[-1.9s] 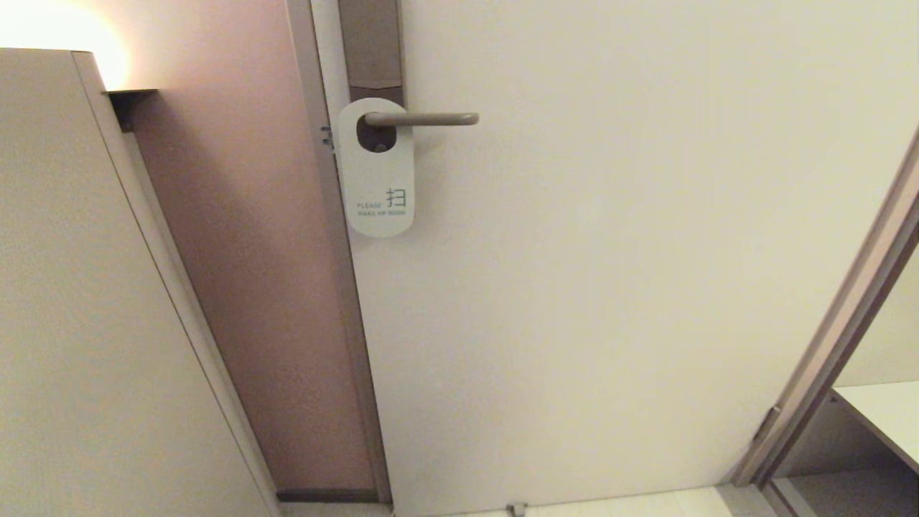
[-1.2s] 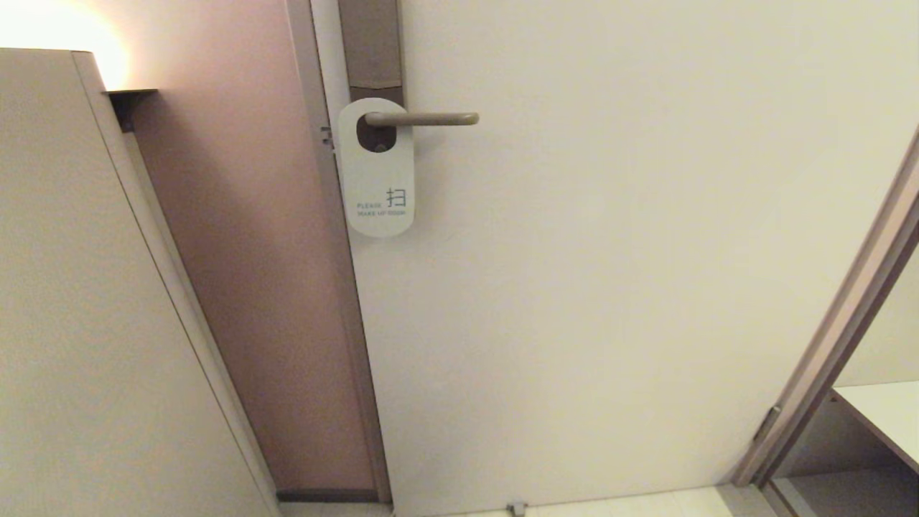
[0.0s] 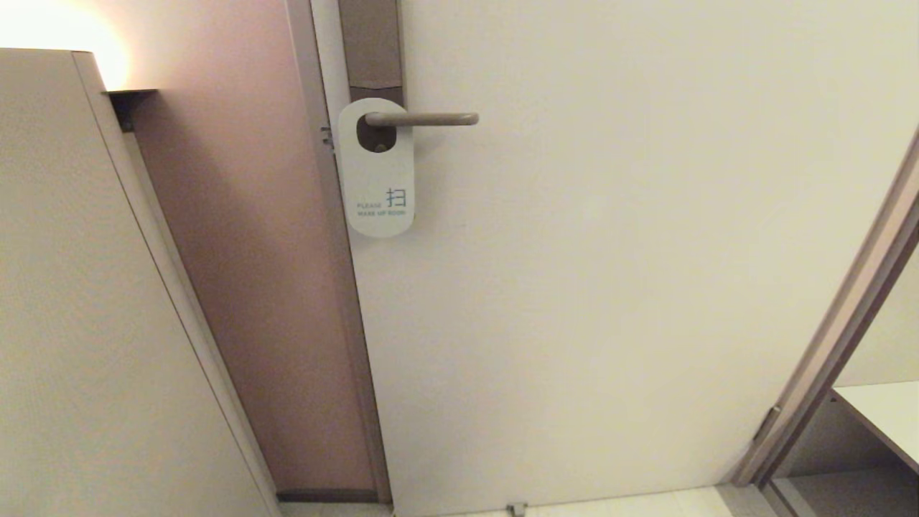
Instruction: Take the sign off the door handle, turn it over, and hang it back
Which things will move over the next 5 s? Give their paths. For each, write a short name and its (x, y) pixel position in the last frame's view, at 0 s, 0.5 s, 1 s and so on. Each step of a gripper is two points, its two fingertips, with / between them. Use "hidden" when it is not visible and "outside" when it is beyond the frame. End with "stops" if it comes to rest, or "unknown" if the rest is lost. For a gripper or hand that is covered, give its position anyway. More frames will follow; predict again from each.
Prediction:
robot's left gripper: outside (1, 443)/(4, 443) (127, 210)/(129, 210) (238, 166)/(239, 166) (298, 183)/(298, 183) (316, 206)/(317, 206) (314, 211)/(327, 215) (318, 201)/(332, 210) (324, 198)/(338, 207) (343, 200)/(355, 211) (359, 198)/(371, 210)

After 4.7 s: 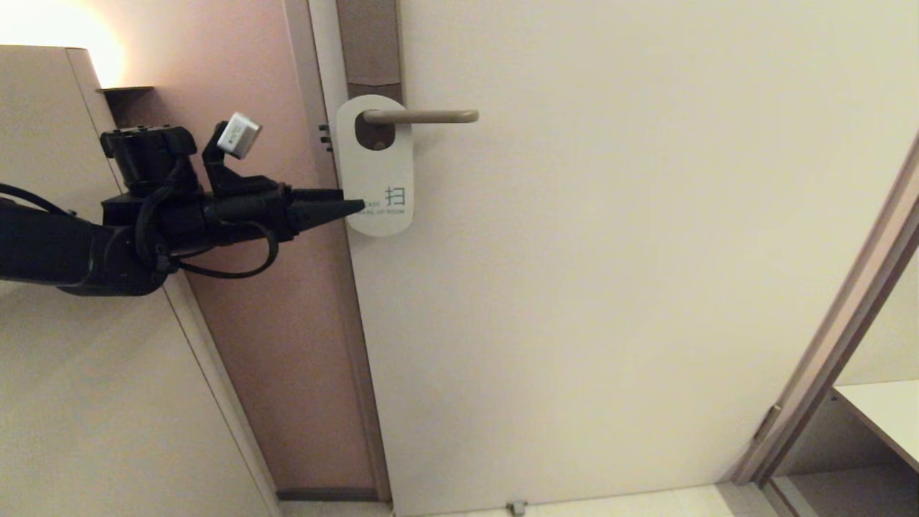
robot's left gripper: (348, 197)/(361, 209) (366, 196)/(378, 206) (380, 188)/(392, 199) (392, 184)/(404, 193) (399, 188)/(411, 197) (400, 189)/(412, 198) (399, 183)/(412, 193) (398, 180)/(411, 190) (401, 181)/(407, 185) (403, 177)/(403, 178) (399, 163)/(400, 164)

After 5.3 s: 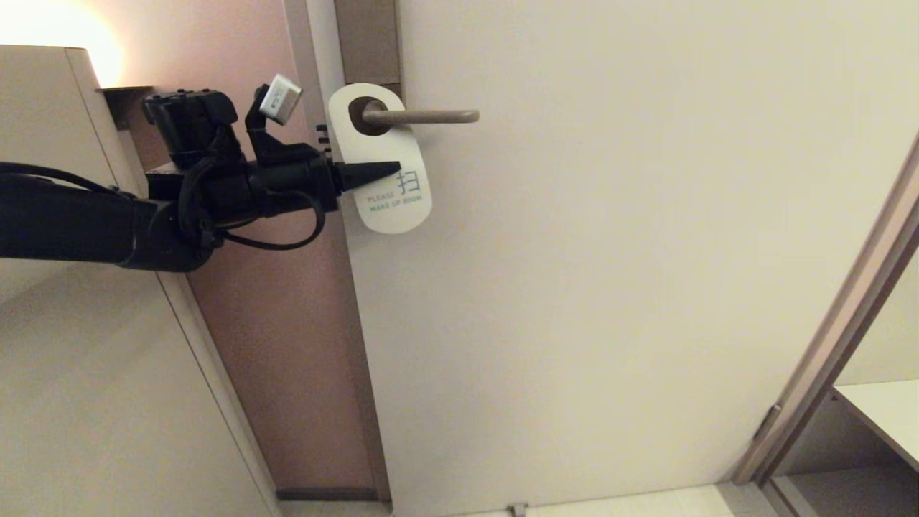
white door hanger sign: (381, 159) (375, 168) (376, 160) (382, 154) (386, 155) (405, 154) (421, 154) (438, 155) (452, 155) (463, 155) (473, 155)
robot's left gripper: (399, 170)/(399, 170) (392, 184)/(393, 184) (390, 176)/(391, 176) (397, 170)/(398, 170) (398, 171)/(400, 171) (414, 169)/(416, 170) (428, 165)/(430, 166) (443, 173)/(445, 173) (454, 170)/(456, 170) (463, 171)/(464, 171) (467, 169)/(469, 169)

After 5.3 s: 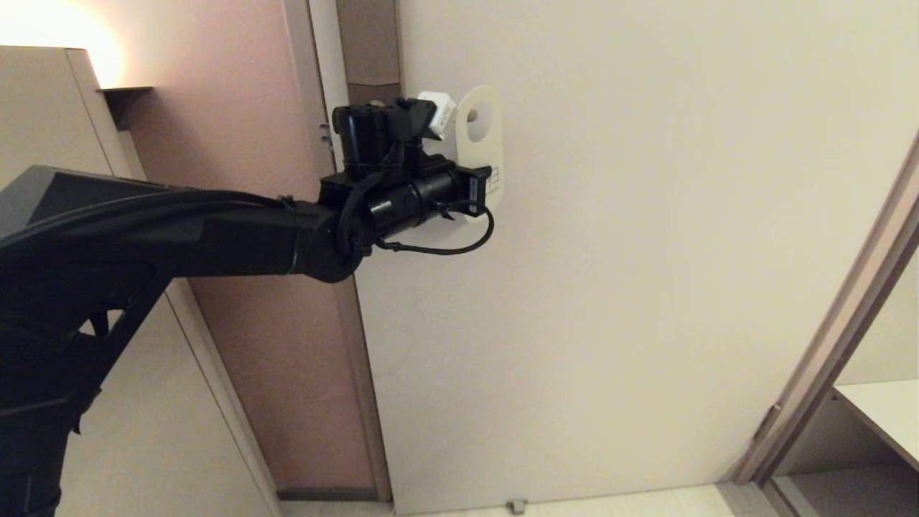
white door hanger sign: (480, 155) (502, 159) (525, 160) (546, 161) (557, 190) (568, 219) (568, 239) (563, 254) (572, 270) (586, 261) (592, 262)
robot's left gripper: (484, 172)/(486, 172) (507, 176)/(509, 177) (534, 195)/(536, 196) (565, 185)/(567, 185) (589, 216)/(591, 217) (585, 253)/(587, 254) (584, 263)/(586, 264) (578, 284)/(579, 285) (586, 299)/(587, 301) (602, 286)/(604, 287) (604, 290)/(606, 292)
robot's right gripper: outside outside outside outside outside outside outside (897, 482)/(898, 480) (791, 372)/(791, 370) (721, 329)/(722, 328) (700, 344)/(719, 320)

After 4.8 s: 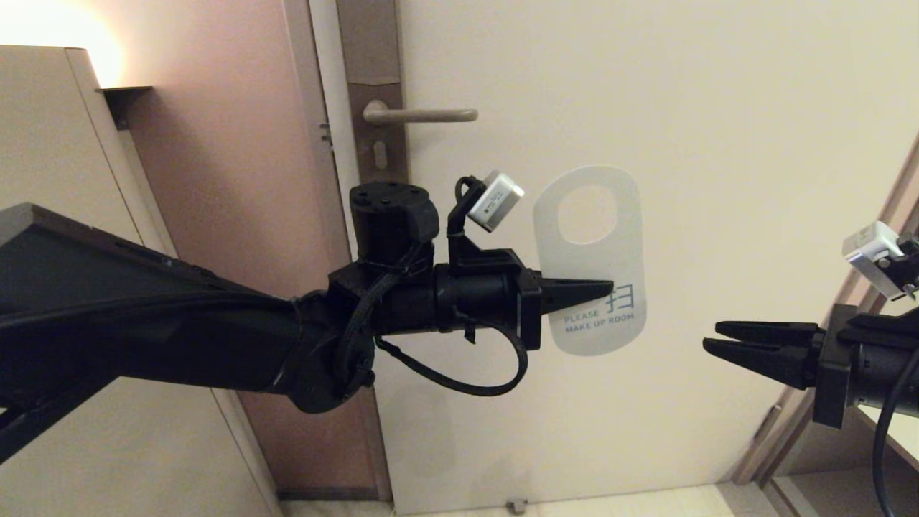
white door hanger sign: (590, 261) (596, 264) (600, 265) (612, 266) (626, 268) (632, 275) (636, 282) (636, 285) (640, 288) (633, 290) (630, 291)
robot's left gripper: (604, 289)/(605, 291) (611, 293)/(612, 294) (617, 290)/(618, 291) (626, 305)/(627, 307) (648, 292)/(649, 293) (655, 308)/(656, 310) (653, 313)/(655, 314) (655, 314)/(656, 315) (657, 318)/(659, 320) (651, 319)/(652, 321) (649, 320)/(650, 321)
robot's right gripper: (706, 337)/(717, 323) (691, 349)/(717, 315) (660, 344)/(688, 299) (638, 356)/(662, 300) (628, 371)/(645, 302) (633, 375)/(648, 302) (634, 378)/(648, 304) (634, 381)/(648, 307) (632, 383)/(647, 308) (622, 380)/(639, 305) (625, 357)/(633, 323)

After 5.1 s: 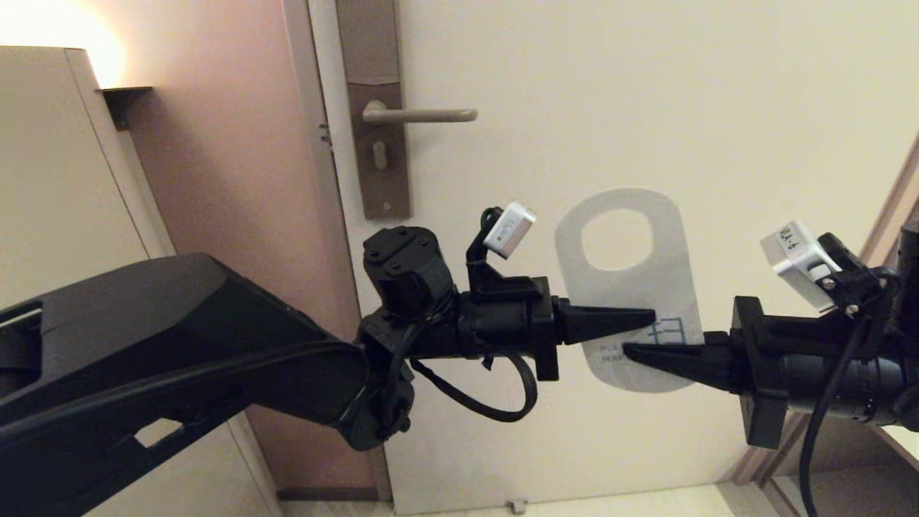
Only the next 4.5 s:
white door hanger sign: (629, 292) (628, 291) (632, 296) (636, 301) (636, 303) (636, 303) (635, 303) (638, 304) (646, 302) (657, 302)
robot's left gripper: (649, 320)/(650, 321) (649, 321)/(650, 322) (645, 320)/(661, 339) (623, 313)/(655, 350) (573, 301)/(604, 335) (546, 279)/(579, 309) (499, 279)/(525, 307) (456, 299)/(458, 301) (376, 305)/(376, 306) (241, 316)/(242, 317)
robot's right gripper: (628, 342)/(629, 337) (629, 340)/(630, 338) (634, 346)/(634, 344) (635, 353)/(636, 351) (636, 354)/(636, 352) (635, 353)/(636, 351) (635, 353)/(635, 351) (638, 353)/(639, 351) (646, 350)/(646, 348) (656, 349)/(656, 347)

